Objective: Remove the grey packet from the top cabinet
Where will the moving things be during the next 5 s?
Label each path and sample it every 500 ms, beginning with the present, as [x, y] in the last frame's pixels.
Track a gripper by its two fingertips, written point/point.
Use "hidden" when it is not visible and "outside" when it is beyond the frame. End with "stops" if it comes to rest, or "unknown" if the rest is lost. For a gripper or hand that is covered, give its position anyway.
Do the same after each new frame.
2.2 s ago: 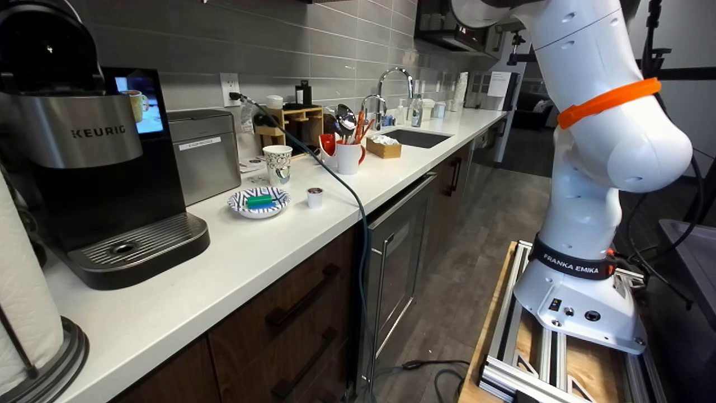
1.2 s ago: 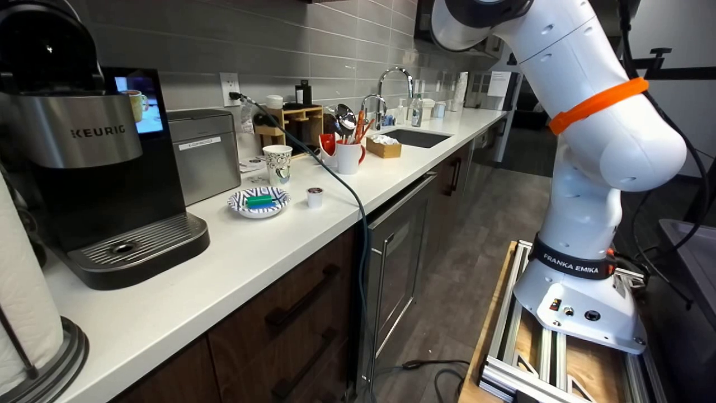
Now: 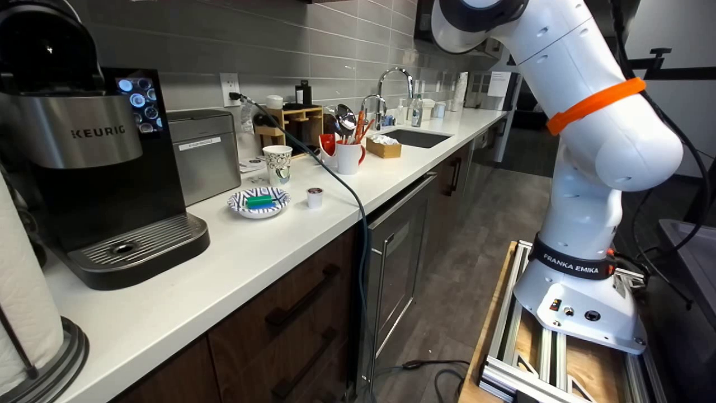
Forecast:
grey foil packet: hidden hidden hidden [179, 1] [188, 4] [197, 8] [186, 11] [189, 23] [212, 60] [227, 88] [215, 79]
gripper: outside outside outside outside outside outside outside [194, 3]/[193, 2] [231, 53]/[230, 53] [236, 83]/[235, 82] [228, 85]/[227, 85]

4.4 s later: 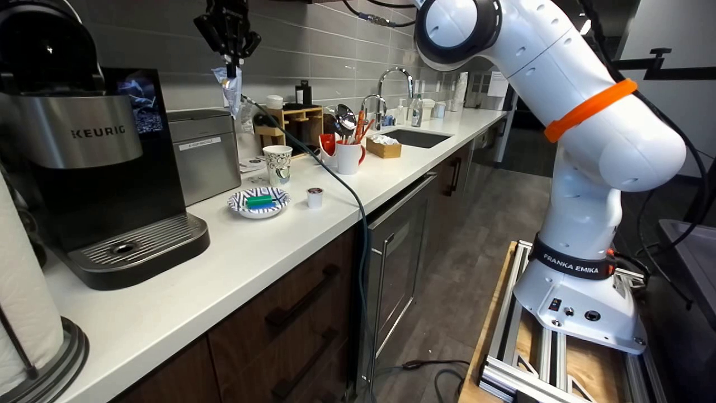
grey foil packet: [229, 90] [217, 81] [205, 73] [212, 56] [218, 53] [222, 56] [208, 50] [205, 48] [209, 47] [212, 36] [215, 23]
gripper: [236, 79]/[235, 78] [232, 86]/[231, 86] [212, 64]/[210, 64] [216, 44]/[215, 44] [219, 41]/[218, 40] [225, 43]/[224, 43] [203, 27]/[201, 27] [207, 31]/[205, 31] [209, 33]/[208, 32] [210, 32]/[208, 32] [220, 9]/[219, 9]

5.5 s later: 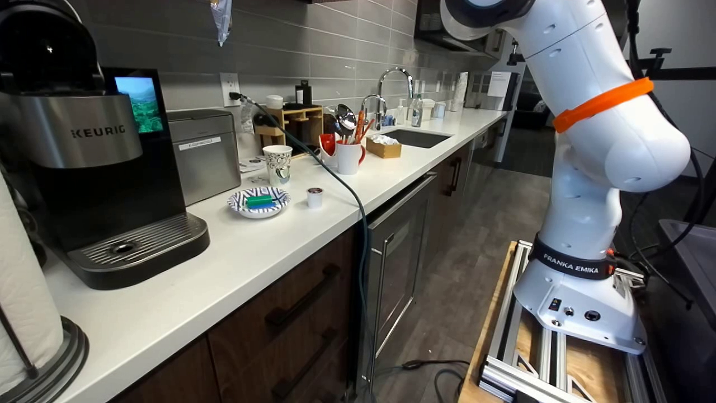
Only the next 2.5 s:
grey foil packet: [222, 18] [226, 19] [236, 55] [246, 94] [254, 158] [257, 204]
gripper: outside outside [235, 2]/[233, 1] [248, 19]/[246, 19] [264, 21]/[238, 14] [286, 5]/outside

